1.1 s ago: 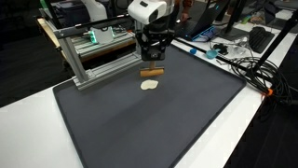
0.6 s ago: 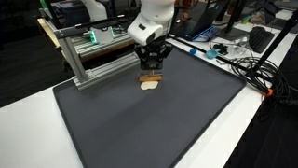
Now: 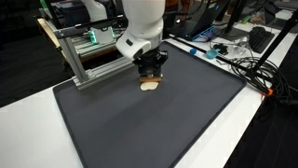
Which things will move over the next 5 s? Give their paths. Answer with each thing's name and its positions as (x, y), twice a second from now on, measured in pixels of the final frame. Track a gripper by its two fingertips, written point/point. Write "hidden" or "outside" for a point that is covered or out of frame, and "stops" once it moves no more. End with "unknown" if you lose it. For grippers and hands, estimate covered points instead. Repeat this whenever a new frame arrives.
wooden dough roller: (150, 78) (150, 79) (149, 82) (149, 81) (149, 82) (150, 83) (150, 88) (150, 98) (156, 91) (158, 79) (152, 72)
gripper: (143, 69)/(153, 69) (144, 71)/(154, 72) (143, 72)/(153, 74) (145, 71)/(155, 73) (143, 74)/(154, 76) (146, 73)/(156, 75) (146, 75)/(157, 77) (143, 86)/(155, 89) (149, 72)/(162, 72) (153, 52)/(166, 49) (140, 48)/(152, 44)

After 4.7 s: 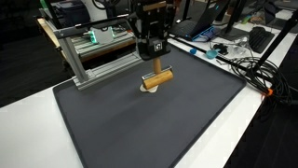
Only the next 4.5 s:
wooden dough roller: (157, 75) (148, 70) (144, 61) (142, 47) (138, 36) (131, 39) (132, 36) (130, 35) stops
gripper: (148, 50)/(160, 46) (136, 45)/(147, 42) (138, 34)/(148, 33) (134, 13)/(143, 11) (128, 10)/(137, 8) (122, 13)/(131, 12) (125, 10)/(133, 9) (123, 11)/(131, 10) (122, 8)/(134, 6) outside

